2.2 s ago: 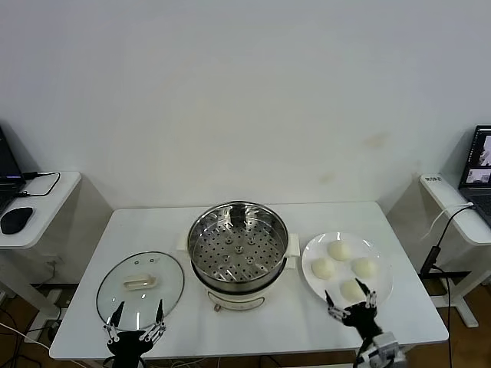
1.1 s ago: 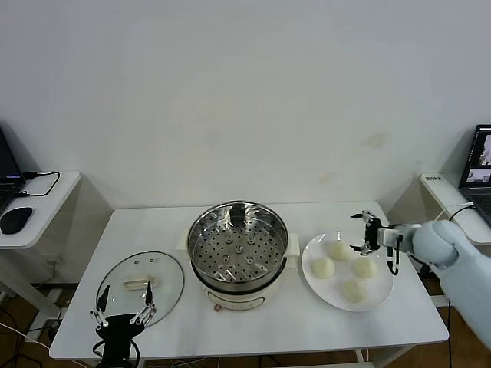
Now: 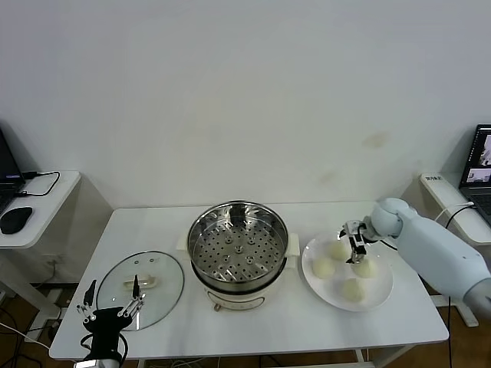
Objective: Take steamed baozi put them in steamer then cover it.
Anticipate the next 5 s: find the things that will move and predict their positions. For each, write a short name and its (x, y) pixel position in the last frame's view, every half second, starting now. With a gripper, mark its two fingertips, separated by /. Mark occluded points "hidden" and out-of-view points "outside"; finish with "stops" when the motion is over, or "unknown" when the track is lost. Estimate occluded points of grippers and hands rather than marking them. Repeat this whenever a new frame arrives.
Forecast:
white baozi: (339, 250) (339, 250) (339, 247) (334, 229) (304, 199) (257, 196) (237, 213) (235, 221) stops
robot's left gripper: (94, 280)/(135, 276) (94, 281)/(134, 276) (94, 280)/(135, 275) (95, 276)/(135, 272) (91, 272)/(132, 268) (85, 271)/(126, 266) (86, 271)/(127, 266) (86, 270)/(127, 265) stops
robot's right gripper: (342, 237)/(347, 261) (340, 241)/(344, 260) (340, 240)/(344, 256) (334, 218)/(338, 235) (296, 177)/(302, 195) (240, 193)/(254, 208) (229, 211)/(247, 220) (229, 218)/(248, 226) (235, 195)/(259, 211) (297, 193)/(311, 219) (336, 227)/(346, 254)

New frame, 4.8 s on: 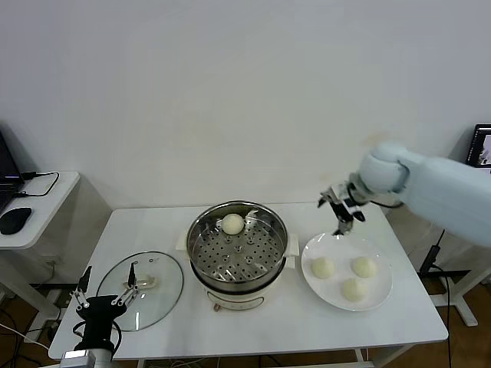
white baozi: (323, 268) (323, 268) (323, 268) (323, 267) (322, 266) (324, 247) (303, 209) (245, 214) (213, 236) (209, 245) (209, 245)
robot's left gripper: (89, 267)/(131, 264) (86, 271)/(127, 267) (84, 272)/(125, 268) (83, 272)/(124, 268) (82, 271)/(124, 268) (83, 268)/(125, 264) (84, 265)/(125, 262) (79, 266)/(121, 263) (78, 268)/(120, 264) (79, 266)/(120, 262) (82, 265)/(124, 262)
robot's right gripper: (329, 215)/(340, 243) (334, 243)/(343, 270) (324, 255)/(332, 281) (322, 255)/(328, 280) (322, 258)/(328, 277) (329, 234)/(334, 255) (296, 191)/(300, 213) (237, 210)/(240, 232) (215, 229)/(217, 251) (214, 226)/(216, 253) (268, 207)/(277, 234)

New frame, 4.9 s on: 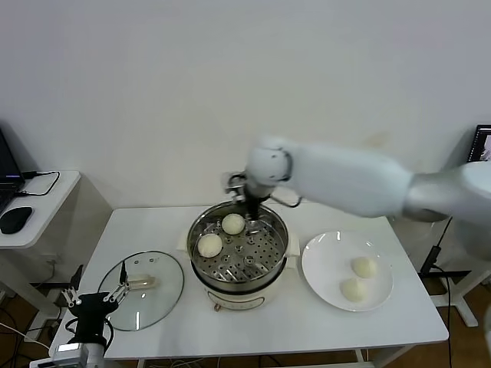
white baozi: (353, 289) (353, 289) (353, 289) (353, 289) (353, 289) (353, 289) (356, 281) (340, 237) (284, 215) (243, 236) (234, 261)
robot's left gripper: (81, 265)/(122, 262) (88, 268)/(129, 266) (88, 274)/(129, 271) (86, 275)/(127, 273) (85, 275)/(126, 272) (85, 275)/(126, 272) (84, 274)/(125, 271) (84, 270)/(125, 267) (76, 269)/(119, 266) (69, 270)/(113, 265) (66, 272)/(109, 266)
robot's right gripper: (253, 207)/(260, 235) (329, 220)/(340, 248) (357, 255)/(369, 284) (359, 273)/(371, 301) (351, 276)/(361, 304) (352, 279)/(359, 300) (355, 274)/(361, 293) (339, 224)/(344, 243) (274, 202)/(283, 221) (235, 234)/(251, 250) (226, 258)/(245, 268)

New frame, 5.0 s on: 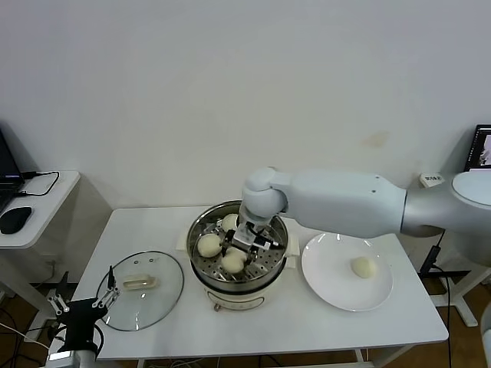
white baozi: (364, 267) (364, 267) (364, 267) (364, 267) (364, 267) (364, 267) (364, 265) (364, 264) (347, 233) (309, 214) (269, 216)
robot's left gripper: (66, 272)/(109, 266) (67, 271)/(110, 266) (69, 266)/(112, 262) (76, 265)/(118, 263) (77, 269)/(118, 266) (75, 270)/(117, 267) (75, 271)/(117, 268) (75, 272)/(117, 269) (79, 270)/(120, 268) stops
robot's right gripper: (226, 258)/(245, 268) (222, 255)/(251, 268) (266, 212)/(288, 235) (342, 218)/(354, 245) (368, 243)/(377, 270) (366, 251)/(374, 277) (364, 256)/(370, 279) (363, 257)/(368, 274) (358, 230)/(361, 248) (311, 198)/(314, 218) (262, 210)/(262, 230)

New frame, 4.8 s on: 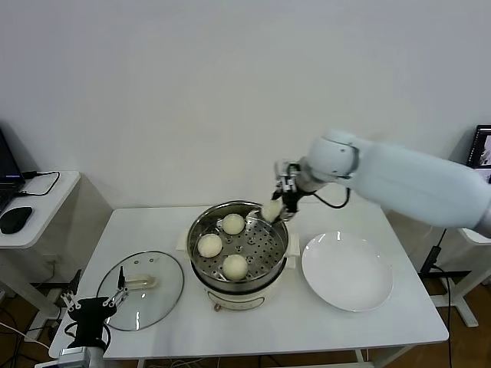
white baozi: (273, 210) (262, 226) (254, 239) stops
robot's left gripper: (79, 270)/(120, 267) (79, 270)/(120, 267) (79, 270)/(121, 267) (80, 269)/(121, 266) (83, 271)/(124, 269) (89, 274)/(128, 277) (101, 275)/(124, 291) (129, 276)/(135, 295) (135, 264)/(138, 282) (134, 257)/(137, 275) (135, 260)/(138, 270)
robot's right gripper: (276, 202)/(277, 222) (255, 223)/(255, 242) (257, 228)/(257, 251) (264, 208)/(261, 236) (273, 186)/(257, 211) (323, 188)/(296, 202) (391, 252)/(360, 254) (413, 288)/(381, 286) (421, 302)/(388, 299) (422, 307)/(388, 303) (420, 311)/(387, 307)

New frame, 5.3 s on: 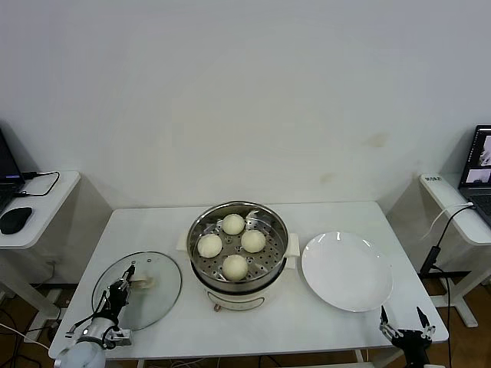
glass lid with cream handle: (137, 291) (118, 282) (116, 263) (159, 244) (209, 233) (233, 237) (237, 239) stops
robot's left gripper: (135, 264)/(136, 268) (121, 258)/(121, 260) (97, 234)/(98, 236) (151, 212)/(152, 215) (201, 202)/(202, 204) (231, 203)/(231, 205) (237, 207)/(238, 210) (238, 209)/(238, 212) (233, 202)/(235, 218) (219, 208)/(229, 233) (161, 235)/(195, 251)
robot's right gripper: (421, 311)/(387, 307) (421, 308)/(387, 306) (412, 306)/(378, 306) (397, 305)/(364, 307) (387, 306)/(355, 309) (386, 308)/(353, 311) (385, 309)/(353, 312) (384, 310)/(352, 313) (382, 310)/(350, 314) (381, 310)/(350, 314) (376, 307)/(344, 312)

